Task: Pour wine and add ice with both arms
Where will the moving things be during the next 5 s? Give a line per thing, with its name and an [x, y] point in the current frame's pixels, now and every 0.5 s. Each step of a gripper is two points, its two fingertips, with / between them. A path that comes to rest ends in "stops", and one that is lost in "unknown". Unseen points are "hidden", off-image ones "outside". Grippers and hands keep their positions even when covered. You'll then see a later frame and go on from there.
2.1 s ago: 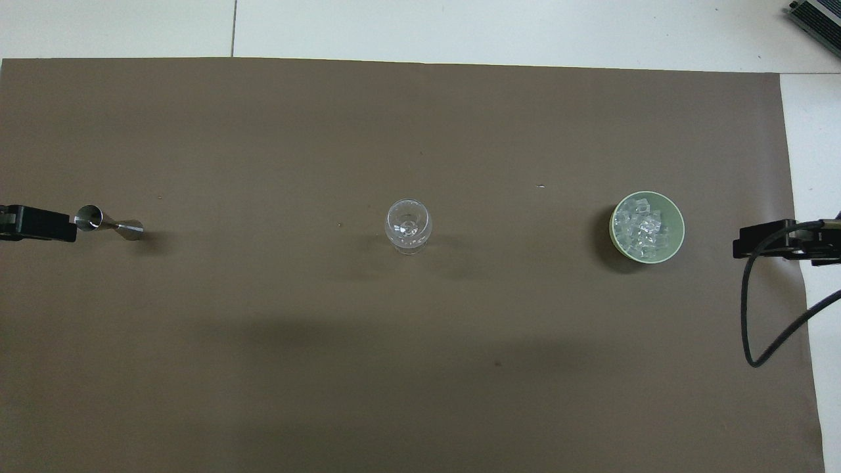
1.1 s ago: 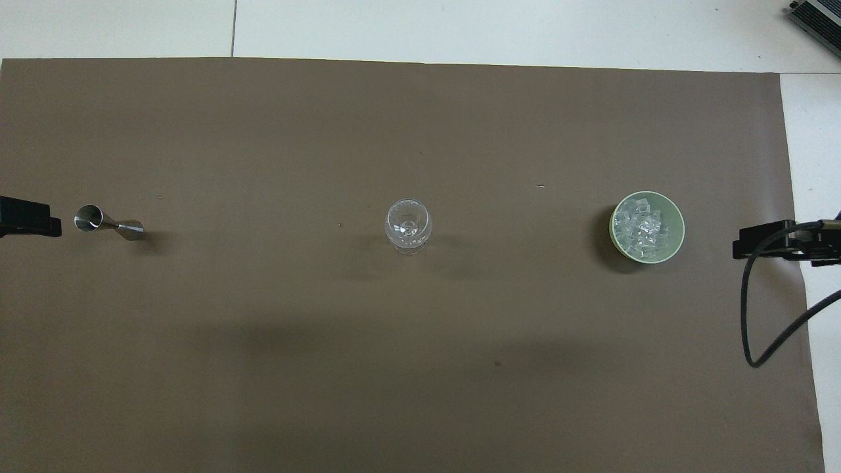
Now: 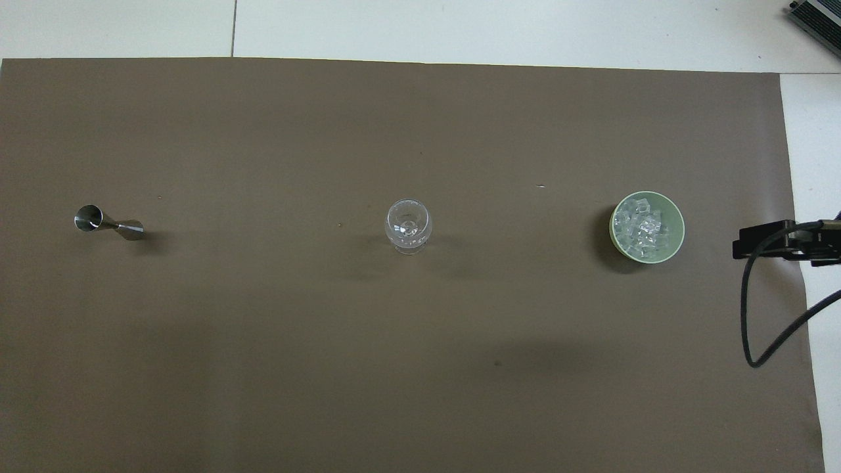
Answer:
robot's left gripper: outside outside outside outside/[26, 271] [18, 229]/[53, 269] [45, 234]/[79, 270] [65, 234]/[98, 267] [73, 232]/[107, 262] [79, 226]/[113, 255] [84, 225]/[119, 254] [96, 226]/[129, 254]

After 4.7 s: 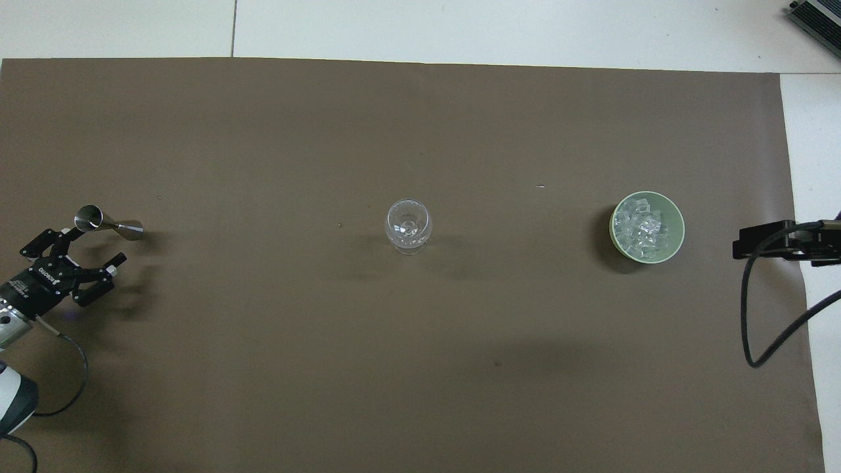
robot's left gripper: [89, 226]/[123, 253] [96, 226]/[130, 253] [91, 220]/[125, 245] [95, 212]/[127, 235] [98, 210]/[128, 232] [100, 212]/[127, 231] [103, 213]/[125, 229] [107, 215]/[123, 226] [112, 216]/[120, 222] [112, 213]/[121, 219] [133, 193]/[142, 200]

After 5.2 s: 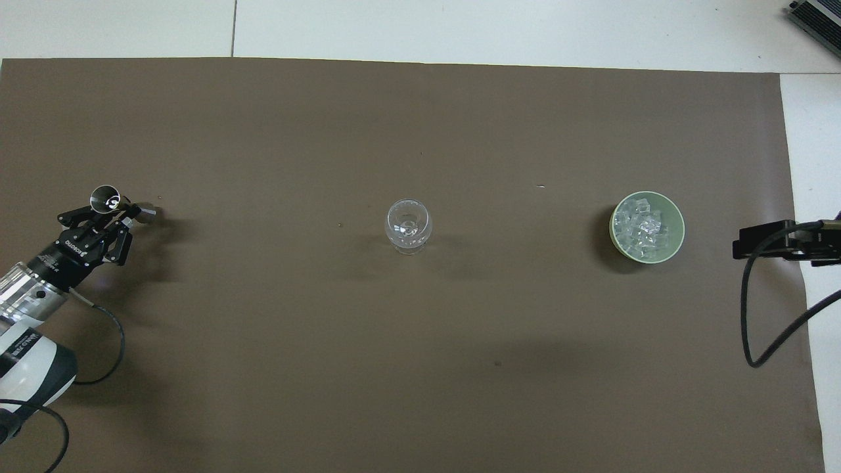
steel jigger: [122, 205] [156, 171] [254, 173] [307, 181] [341, 190] [357, 193] [360, 193] [363, 195] [368, 198] stops
robot's left gripper: [140, 179]/[149, 186] [193, 165]/[203, 172] [261, 168]/[271, 176] [306, 173]/[316, 182] [337, 183]/[346, 193] [349, 181]/[357, 192] [352, 181]/[359, 192] [354, 182]/[360, 193] [360, 185]/[365, 196] stops

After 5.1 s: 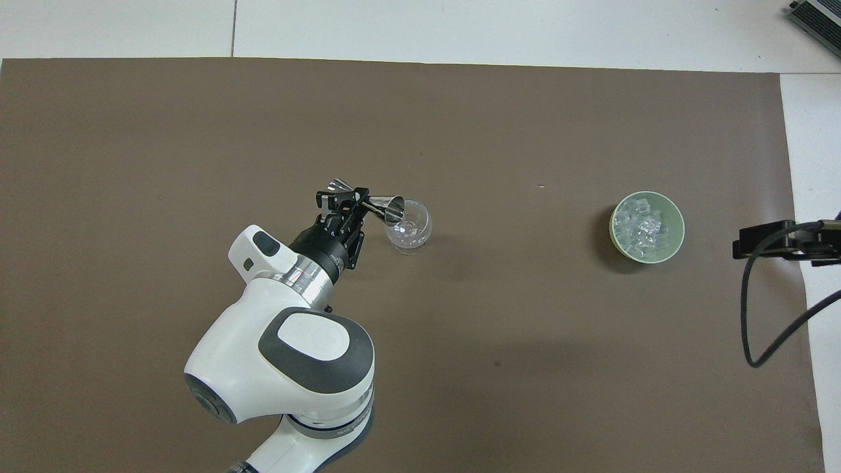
steel jigger: [369, 201] [369, 198] [369, 196] [369, 192] [369, 187] [372, 186] [375, 188] [377, 190] [376, 190] [329, 174] [257, 169]
robot's left gripper: [362, 187]/[364, 198] [364, 184]/[365, 195] [363, 181]/[364, 192] [365, 177]/[364, 187] [366, 171]/[364, 181] [369, 172]/[367, 181] [376, 175]/[371, 184] [378, 176]/[372, 184] [378, 177]/[372, 185] [335, 162]/[333, 172] [216, 156]/[223, 167]
robot's right gripper: [812, 257]/[739, 250] [812, 257]/[739, 250] [816, 257]/[743, 245] [809, 245]/[737, 231] [796, 253]/[726, 242] stops

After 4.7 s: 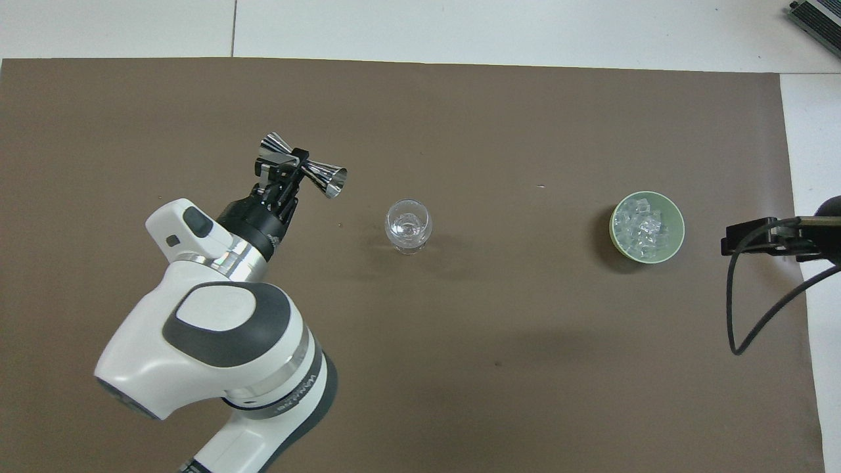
steel jigger: [305, 166] [232, 171] [152, 193] [71, 210] [84, 215] [91, 211] [92, 205] [92, 201] [96, 202] stops
robot's left gripper: [298, 150]/[299, 161] [176, 167]/[185, 177] [106, 190]/[120, 197] [73, 204]/[86, 209] [89, 210]/[101, 215] [99, 202]/[110, 207] [94, 199]/[104, 203] [97, 197]/[107, 201] stops
robot's right gripper: [796, 253]/[727, 247] [796, 253]/[726, 247] [787, 252]/[719, 248] [770, 229]/[707, 238] [730, 203]/[676, 222] [698, 201]/[651, 220] [669, 213]/[633, 228] [668, 218]/[636, 231] [662, 221]/[635, 232] [656, 224]/[634, 232] [650, 226]/[639, 230]

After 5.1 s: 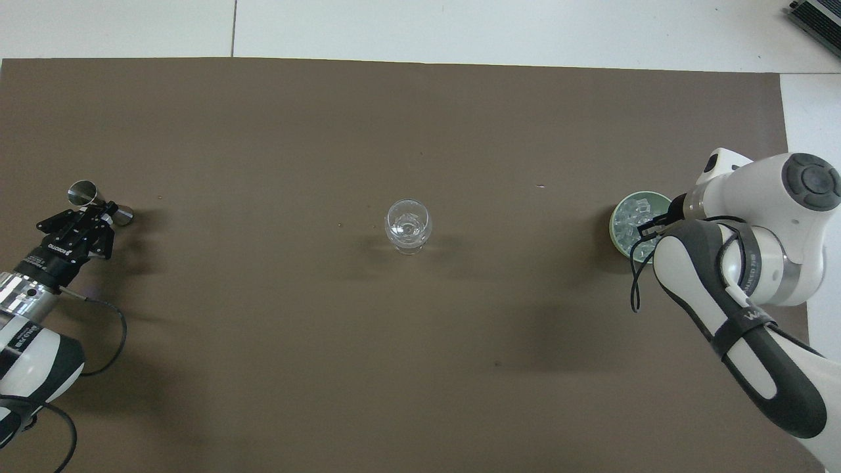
clear ice cube: [639, 230] [645, 222] [647, 207] [613, 193] [540, 194] [486, 197] [416, 187] [410, 195] [406, 203] [406, 206] [406, 225]
robot's left gripper: [102, 199]/[112, 203] [98, 198]/[115, 205] [84, 197]/[121, 212] [77, 193]/[119, 210] [61, 185]/[105, 203] [48, 182]/[94, 198] [42, 168]/[93, 193] [41, 144]/[93, 189] [75, 136]/[105, 194] [84, 136]/[79, 192] [80, 150]/[37, 191]
robot's right gripper: [650, 226]/[639, 230] [656, 223]/[644, 227] [659, 212]/[646, 213] [623, 199]/[608, 197] [542, 212]/[527, 208] [457, 215]/[442, 211] [420, 196]/[405, 192] [415, 204]/[401, 201] [412, 212]/[397, 208] [412, 213]/[394, 209] [417, 214]/[389, 207]

